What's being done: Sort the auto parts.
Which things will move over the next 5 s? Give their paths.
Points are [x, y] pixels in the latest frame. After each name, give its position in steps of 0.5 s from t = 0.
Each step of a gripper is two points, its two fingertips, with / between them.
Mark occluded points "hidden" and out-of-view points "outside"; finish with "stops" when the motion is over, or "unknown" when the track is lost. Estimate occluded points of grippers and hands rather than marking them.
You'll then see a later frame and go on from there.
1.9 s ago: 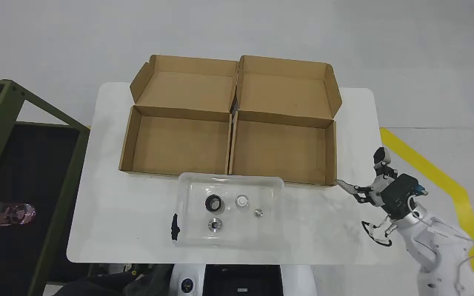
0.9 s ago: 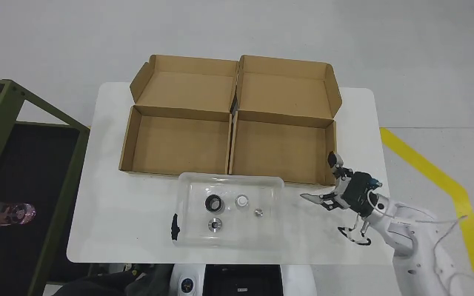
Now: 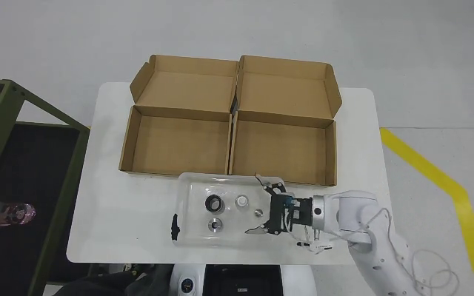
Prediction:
white plastic bottle: [242, 201] [242, 201] [242, 201] [242, 201] [236, 202] [240, 189] [250, 166] [258, 145] [253, 135] stops
robot's right gripper: [247, 236]/[252, 178] [234, 241]/[236, 186] [234, 235]/[237, 184] [234, 210]/[235, 194] [227, 211]/[227, 196] [228, 200]/[230, 184] [244, 171]/[249, 155] [251, 148]/[257, 134] [244, 138]/[250, 126] [244, 135]/[250, 124] [239, 147]/[256, 113]

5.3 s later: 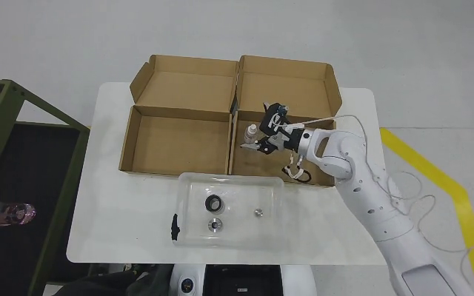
small silver metal fitting: [258, 213] hidden hidden hidden hidden [258, 213] [258, 213] [252, 210] [244, 205] [237, 192] [252, 171]
robot's right gripper: [241, 149]/[261, 108] [245, 180]/[261, 128] [246, 226]/[252, 169] [249, 241]/[251, 186] [252, 241]/[253, 189] [253, 235]/[253, 194] [255, 225]/[254, 199] [253, 215]/[253, 211] [242, 212]/[242, 207] [234, 196]/[235, 190] [250, 176]/[253, 171]

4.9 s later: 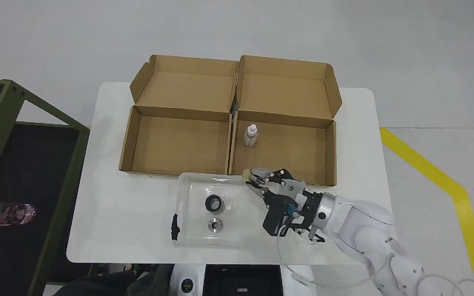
small silver metal fitting: [248, 175] [266, 156] [270, 145] [270, 141] hidden hidden hidden hidden hidden hidden [271, 143]
robot's right gripper: [247, 180]/[249, 174] [265, 159]/[268, 154] [273, 144]/[276, 139] [265, 145]/[267, 140] [266, 145]/[268, 140] [266, 145]/[267, 141] [266, 146]/[268, 140] [264, 147]/[270, 130] [260, 150]/[267, 128] [235, 184]/[240, 161] [216, 211]/[217, 189]

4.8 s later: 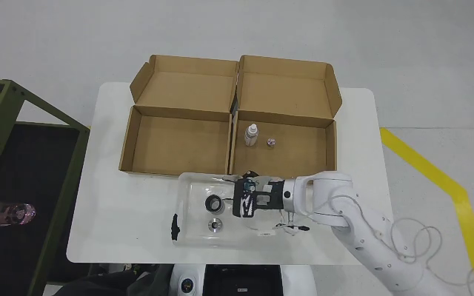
black cylindrical sleeve: [215, 204] [215, 204] [215, 204] [215, 204] [214, 204] [213, 203] [211, 197] [209, 189] [208, 171] [206, 146] [207, 139]
robot's right gripper: [223, 202]/[225, 178] [211, 216]/[211, 192] [213, 218]/[213, 191] [214, 218]/[215, 188] [210, 219]/[210, 187] [208, 214]/[208, 193] [204, 213]/[205, 191] [202, 205]/[203, 181] [202, 184]/[204, 159] [200, 159]/[204, 135] [199, 144]/[203, 124]

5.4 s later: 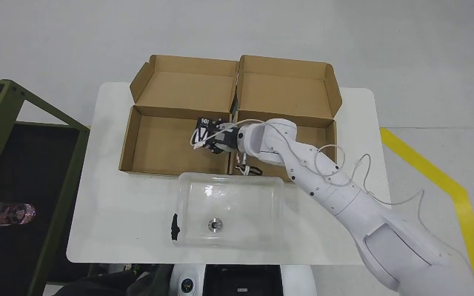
robot's right gripper: [198, 144]/[203, 125] [201, 143]/[206, 124] [202, 146]/[210, 116] [189, 148]/[195, 119] [195, 188]/[201, 138] [210, 224]/[212, 175] [212, 234]/[212, 189] [213, 239]/[212, 196] [212, 243]/[210, 204] [211, 233]/[210, 214] [207, 228]/[207, 213]

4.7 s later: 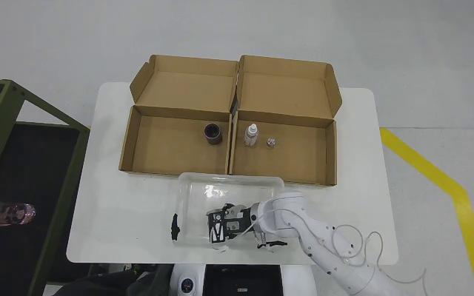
silver metal flange: [215, 225] [210, 216] [209, 206] [210, 189] [212, 171] [205, 158] [201, 151] [201, 149] hidden hidden hidden
robot's right gripper: [210, 230]/[209, 217] [206, 225]/[205, 210] [204, 215]/[204, 199] [204, 198]/[205, 182] [205, 180]/[207, 163] [198, 169]/[200, 153] [194, 158]/[196, 144] [194, 160]/[196, 147] [196, 162]/[198, 150] stops

